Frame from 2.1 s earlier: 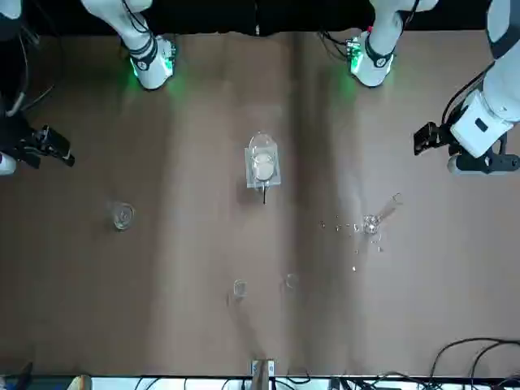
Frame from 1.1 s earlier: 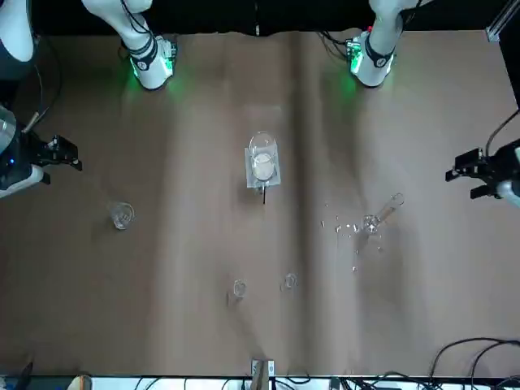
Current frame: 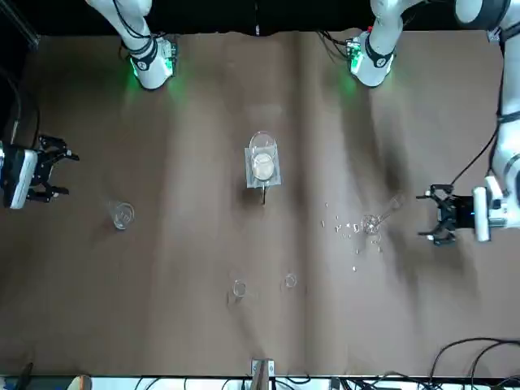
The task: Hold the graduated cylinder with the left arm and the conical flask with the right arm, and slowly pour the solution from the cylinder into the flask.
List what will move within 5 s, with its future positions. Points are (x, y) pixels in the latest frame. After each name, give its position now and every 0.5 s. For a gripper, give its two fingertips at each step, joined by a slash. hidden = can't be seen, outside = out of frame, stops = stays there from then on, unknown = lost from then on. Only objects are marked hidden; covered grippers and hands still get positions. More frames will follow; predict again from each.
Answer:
left gripper: (79, 158)/(68, 193) (77, 164)/(74, 201) (87, 171)/(85, 205) (97, 177)/(95, 207) (105, 183)/(102, 210) (112, 185)/(108, 210) (115, 187)/(111, 211) (116, 188)/(112, 212) (116, 190)/(112, 213) stops
right gripper: (417, 197)/(418, 234) (394, 192)/(392, 226) (393, 192)/(391, 226) (388, 195)/(387, 228) (384, 198)/(383, 232) (379, 205)/(379, 225) (379, 206)/(378, 223) (378, 208)/(378, 221) (378, 208)/(378, 221) (382, 210)/(382, 223) (375, 209)/(374, 222)

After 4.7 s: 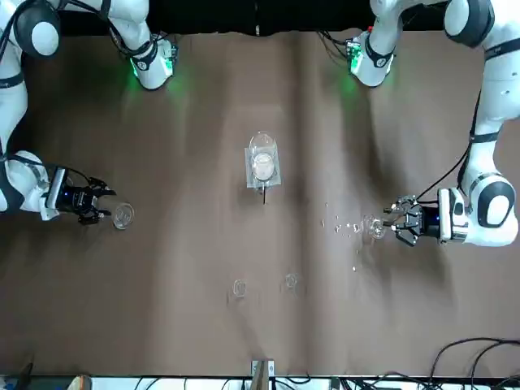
glass graduated cylinder: (389, 218) (373, 216) (357, 215) (342, 208) (327, 198) (312, 187) (305, 180) (299, 171) (297, 167) stops
glass conical flask: (120, 214) (120, 214) (120, 214) (120, 214) (119, 215) (118, 215) (113, 217) (102, 219) (92, 211) (84, 199) (76, 187)
left gripper: (116, 193)/(111, 214) (116, 194)/(112, 213) (116, 194)/(112, 212) (115, 195)/(112, 212) (114, 196)/(111, 212) (114, 197)/(111, 211) (109, 200)/(106, 214) (99, 198)/(96, 212) (91, 189)/(88, 204) (84, 177)/(82, 194) (77, 164)/(76, 184)
right gripper: (383, 210)/(383, 223) (368, 208)/(367, 221) (352, 205)/(350, 219) (337, 198)/(334, 213) (323, 188)/(320, 203) (308, 178)/(305, 193) (303, 171)/(300, 185) (298, 163)/(295, 177) (296, 159)/(291, 174) (294, 158)/(288, 174) (292, 157)/(286, 173)

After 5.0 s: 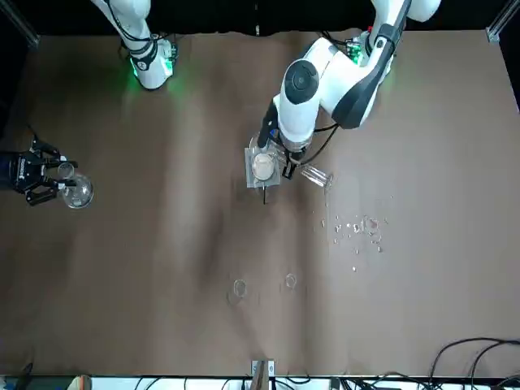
glass conical flask: (76, 187) (86, 184) (96, 181) (102, 179) (106, 177) (102, 172) (114, 167) (130, 163) (146, 159) (157, 156) (166, 153)
left gripper: (77, 164)/(76, 184) (90, 162)/(90, 181) (103, 157)/(102, 178) (110, 155)/(110, 176) (115, 152)/(115, 174) (112, 147)/(112, 168) (125, 141)/(125, 163) (142, 136)/(142, 158) (159, 132)/(159, 153) (171, 130)/(170, 151) (181, 128)/(180, 149)
right gripper: (292, 157)/(286, 173) (292, 157)/(285, 173) (292, 157)/(284, 172) (291, 157)/(284, 173) (291, 158)/(284, 173) (290, 158)/(283, 173) (291, 159)/(283, 174) (290, 158)/(283, 173) (289, 157)/(281, 171) (294, 157)/(288, 171) (303, 157)/(298, 173)

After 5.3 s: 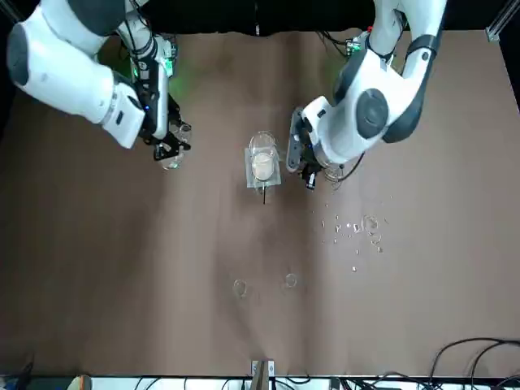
glass graduated cylinder: (306, 167) (317, 174) (337, 194) (353, 205) (370, 215) (380, 219) (386, 219) (389, 219) stops
glass conical flask: (173, 151) (185, 148) (197, 145) (207, 146) (217, 147) (224, 149) (228, 152) (230, 154) stops
left gripper: (190, 127)/(190, 147) (206, 125)/(206, 144) (219, 122)/(219, 140) (228, 124)/(228, 142) (236, 127)/(236, 144) (241, 130)/(241, 147) (245, 135)/(244, 151) (247, 138)/(246, 154) (250, 139)/(247, 155) (253, 140)/(248, 156) (255, 141)/(248, 156)
right gripper: (307, 160)/(303, 175) (315, 164)/(310, 179) (336, 180)/(330, 195) (351, 193)/(347, 208) (366, 206)/(364, 220) (375, 211)/(374, 225) (380, 212)/(379, 226) (393, 209)/(393, 227) (415, 203)/(417, 229) (438, 197)/(440, 231) (424, 186)/(431, 223)

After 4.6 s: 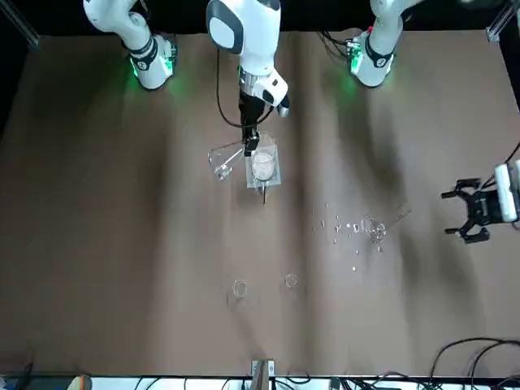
right gripper: (442, 196)/(445, 232) (419, 183)/(427, 221) (400, 171)/(411, 209) (402, 165)/(409, 191) (403, 158)/(407, 172) (407, 155)/(409, 162) (413, 158)/(415, 164) (411, 154)/(414, 160) (411, 149)/(414, 155) stops

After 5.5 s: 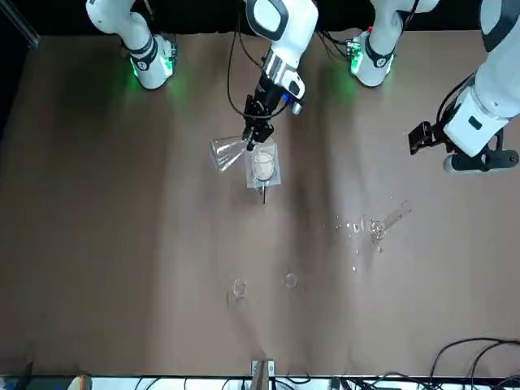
glass conical flask: (232, 150) (234, 150) (234, 151) (235, 151) (234, 151) (233, 151) (230, 152) (200, 166) (149, 195) (123, 213) (113, 223)
left gripper: (262, 139)/(249, 150) (262, 138)/(250, 150) (263, 138)/(251, 150) (264, 139)/(251, 151) (263, 139)/(251, 151) (262, 138)/(251, 150) (258, 138)/(249, 151) (221, 150)/(219, 167) (165, 177)/(161, 196) (130, 195)/(127, 214) (111, 206)/(109, 224)

